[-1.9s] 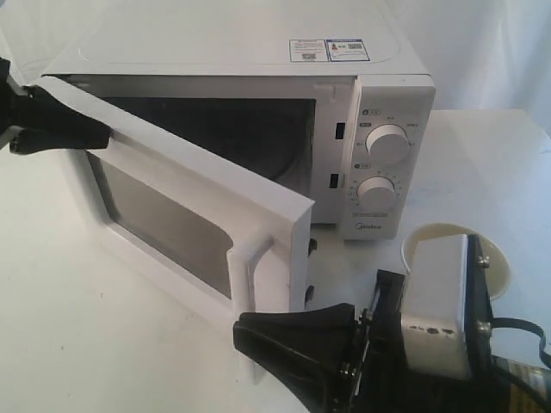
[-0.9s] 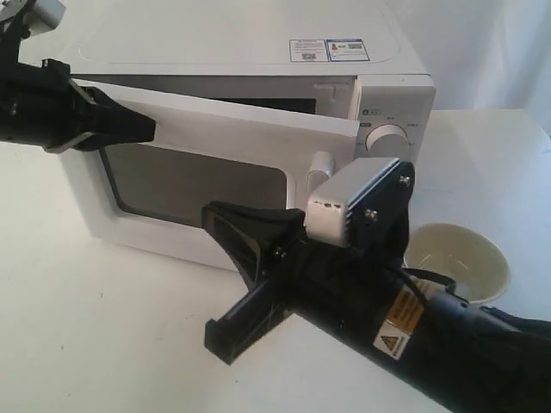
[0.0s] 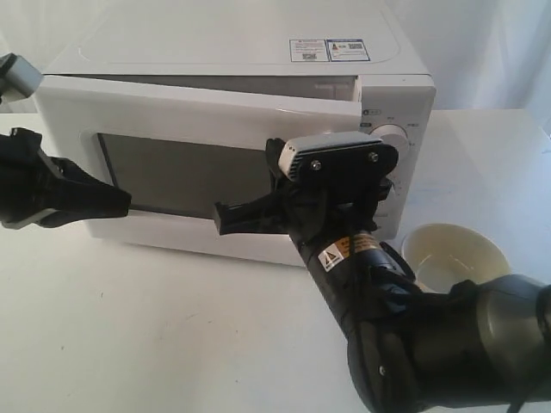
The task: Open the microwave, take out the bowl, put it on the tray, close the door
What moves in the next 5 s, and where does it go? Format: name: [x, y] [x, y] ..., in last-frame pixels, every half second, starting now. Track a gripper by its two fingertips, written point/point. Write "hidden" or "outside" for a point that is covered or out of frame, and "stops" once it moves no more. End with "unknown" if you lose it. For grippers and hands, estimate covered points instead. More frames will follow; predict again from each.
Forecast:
white microwave door: [205, 169] [203, 163] [202, 159] stops
robot's left gripper: [70, 207]/[74, 207] [70, 210]/[73, 210] [76, 217]/[79, 217] [76, 218]/[80, 218] [74, 213]/[78, 213] [74, 212]/[77, 212] [74, 212]/[77, 212] outside outside stops
robot's right gripper: [270, 148]/[270, 148] [266, 131]/[267, 131] [271, 123]/[271, 123] [267, 108]/[267, 108] [275, 142]/[275, 142] [274, 196]/[275, 196] stops

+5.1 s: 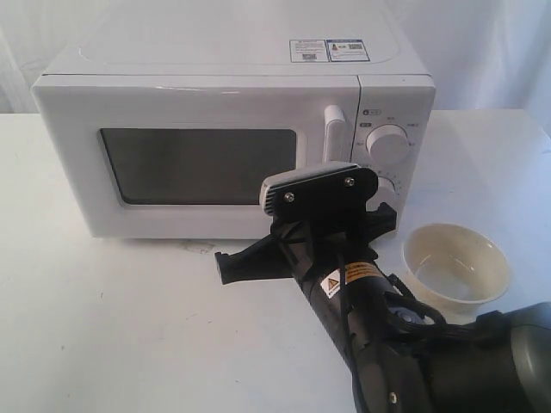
robot's right gripper: [275, 196]/[275, 196] [275, 196]/[275, 196] [275, 196]/[275, 196] [274, 203]/[274, 203] [363, 207]/[363, 207] outside outside outside outside outside outside

